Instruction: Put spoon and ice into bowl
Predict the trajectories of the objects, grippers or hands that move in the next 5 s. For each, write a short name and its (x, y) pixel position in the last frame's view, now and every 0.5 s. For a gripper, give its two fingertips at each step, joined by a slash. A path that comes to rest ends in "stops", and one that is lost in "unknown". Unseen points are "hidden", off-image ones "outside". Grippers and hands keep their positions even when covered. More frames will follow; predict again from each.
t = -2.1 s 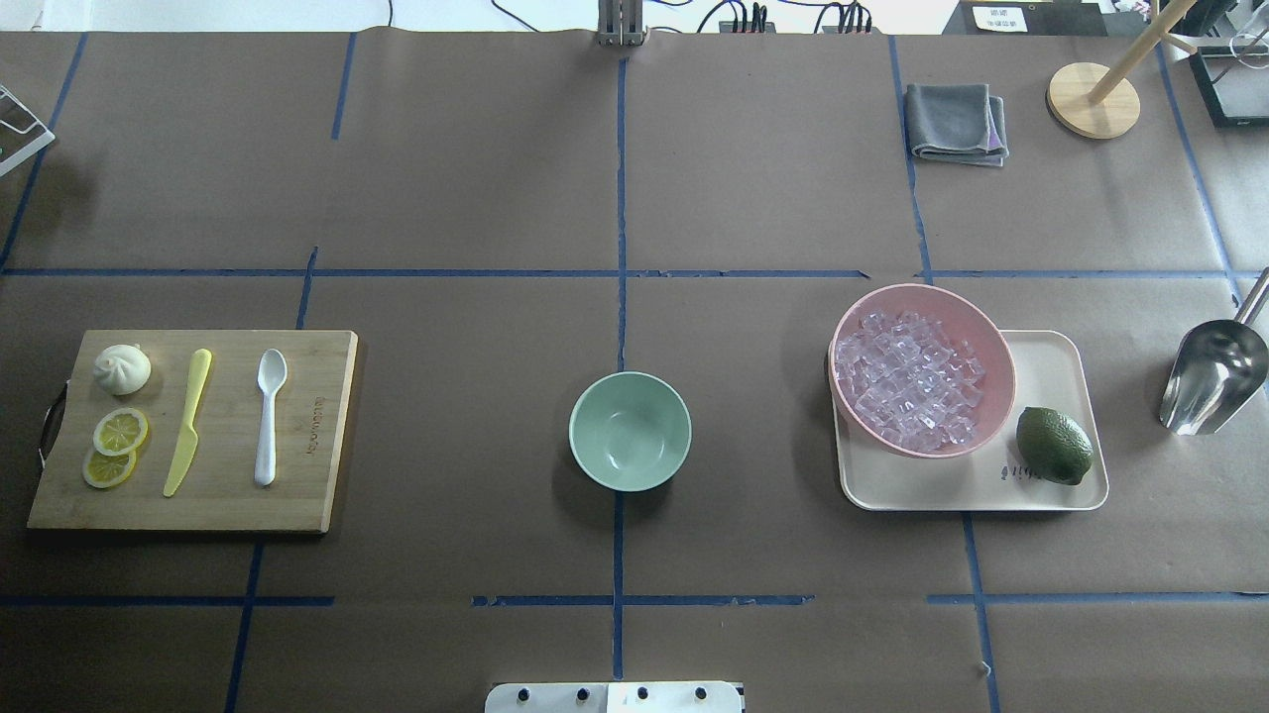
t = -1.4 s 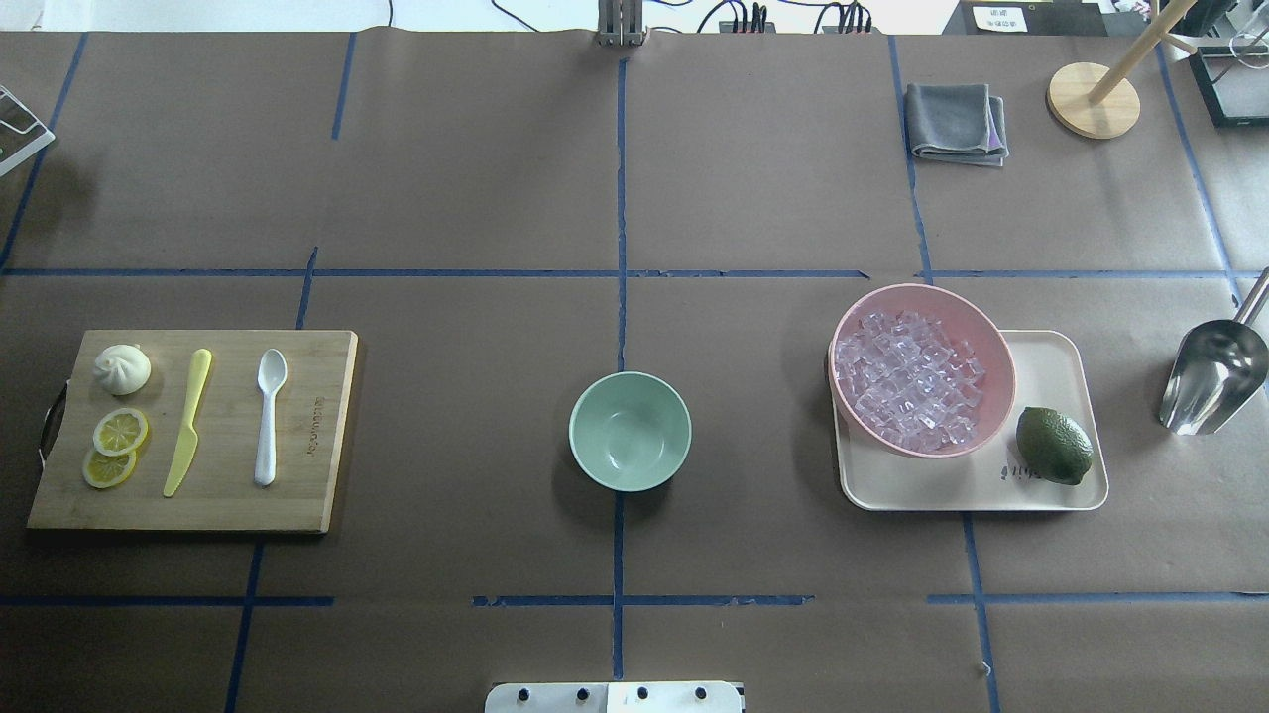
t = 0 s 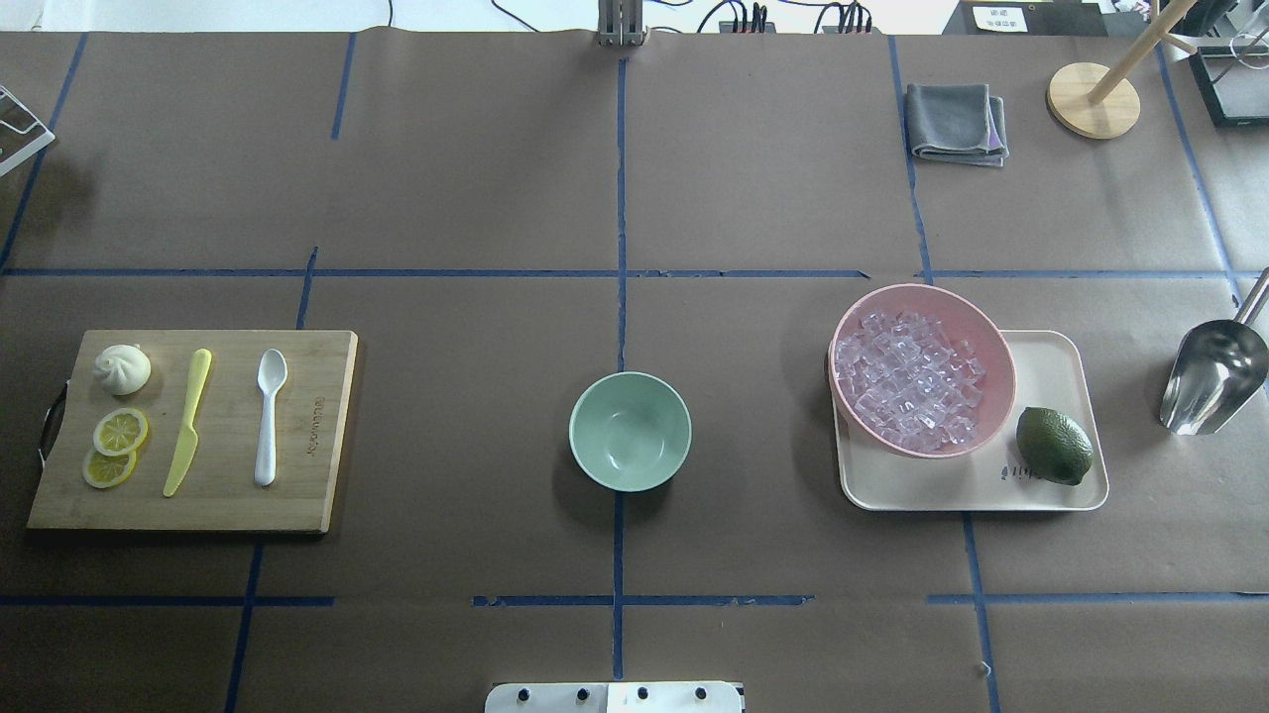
white plastic spoon: (268, 412) (268, 412) (268, 412) (268, 412) (268, 412) (268, 412) (268, 412) (268, 412) (277, 406) (338, 369) (499, 399)
robot's left gripper: outside outside (55, 315)/(140, 309) (165, 378)/(246, 369) (210, 410)/(284, 401) (231, 416)/(293, 409) (243, 417)/(294, 411) (261, 418)/(279, 416) (264, 415)/(277, 413) (338, 376)/(353, 373) (489, 403)/(503, 399)

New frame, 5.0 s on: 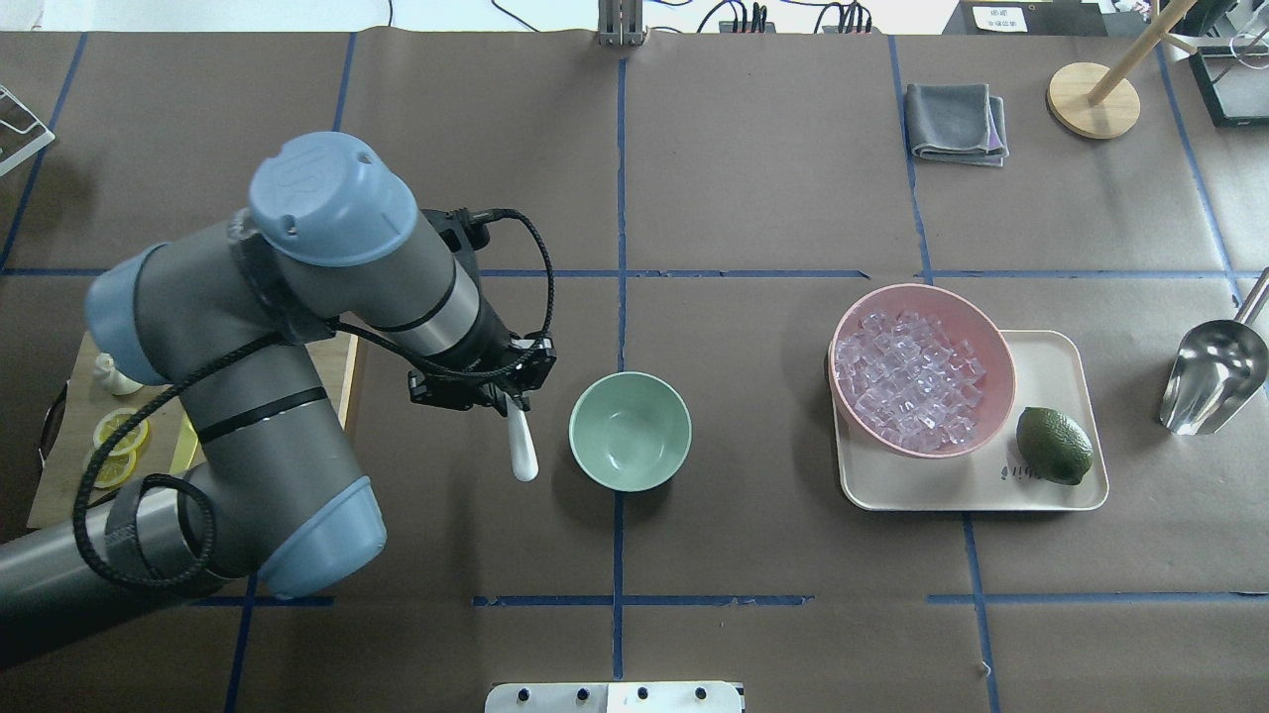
white plastic spoon: (514, 402) (586, 434) (626, 451) stops
robot's left gripper: (500, 406)/(514, 402) (575, 437)/(589, 433) (620, 438)/(634, 435) (613, 439)/(650, 430) (570, 410)/(650, 388) (448, 362)/(535, 346) (322, 335)/(413, 325) (264, 333)/(357, 322) (243, 337)/(337, 326) stops
robot's right gripper: outside (1201, 228)/outside (1116, 247)/(1199, 260) (1079, 251)/(1160, 268) (1034, 269)/(1114, 283) (951, 315)/(1030, 319) (907, 353)/(985, 351) (896, 381)/(968, 375) (903, 383)/(962, 376) stops

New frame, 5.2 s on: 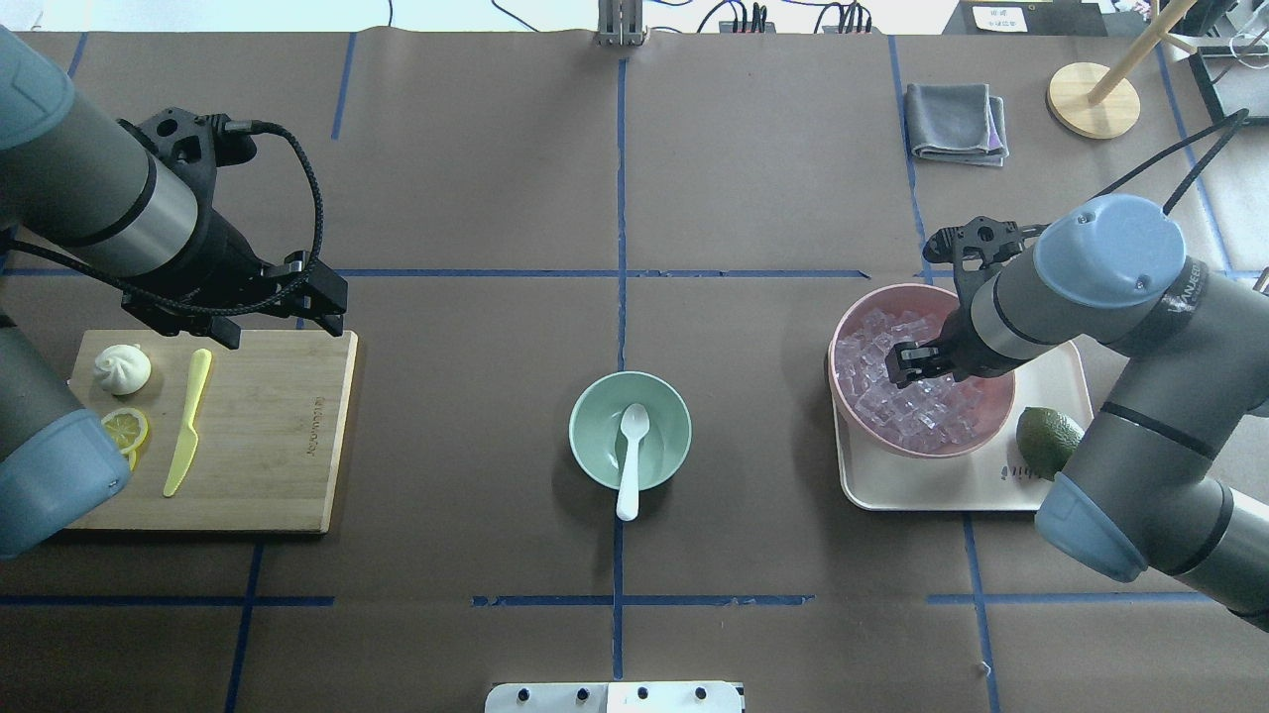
clear ice cube: (912, 374) (913, 374) (916, 369) (855, 345) (775, 366) hidden hidden (627, 422) stops
robot's left gripper: (240, 339)/(335, 328) (240, 340)/(334, 328) (240, 340)/(335, 329) (208, 346)/(304, 336) (51, 324)/(149, 336) outside outside outside outside outside outside
robot's right gripper: (901, 379)/(952, 373) (914, 376)/(942, 373) (917, 369)/(942, 367) (856, 340)/(882, 338) (750, 364)/(777, 363) (645, 404)/(672, 404) (624, 419)/(653, 419) (615, 383)/(699, 384) (754, 308)/(845, 305) (959, 232)/(1050, 223) (1170, 236)/(1255, 216)

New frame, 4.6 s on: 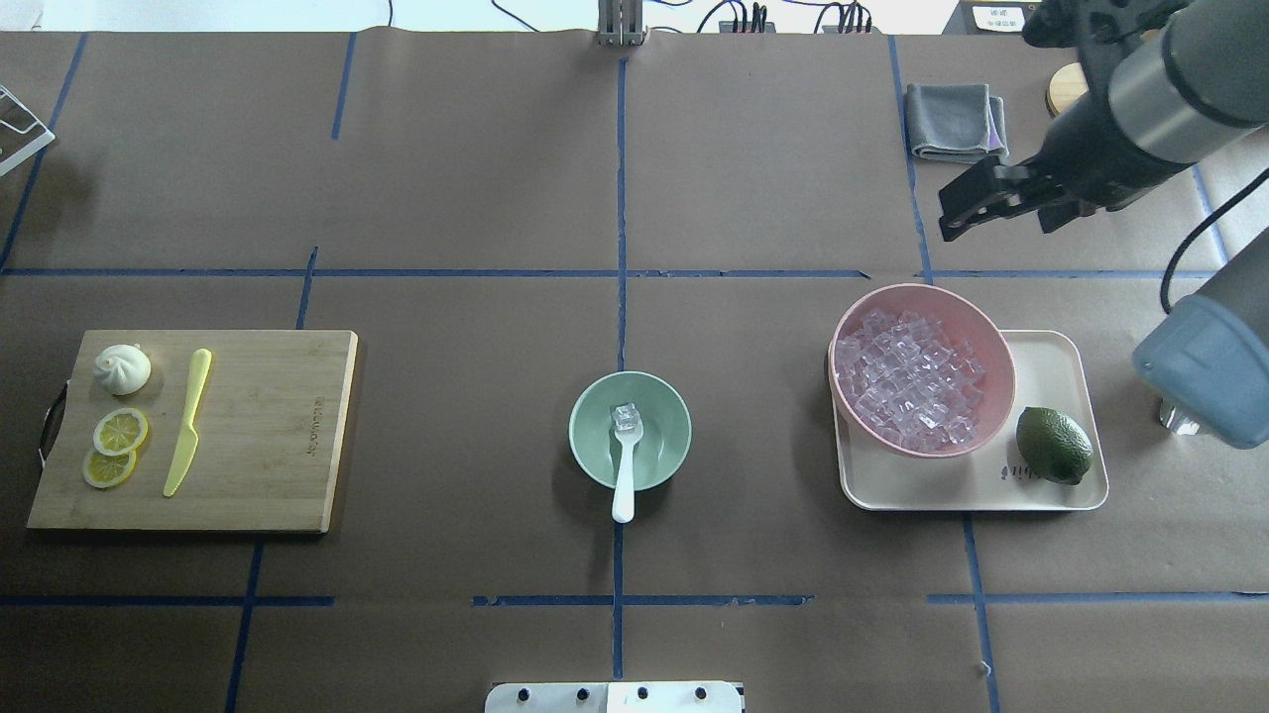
robot's right gripper: (1015, 227)/(1105, 214) (1216, 242)/outside outside outside outside outside stops

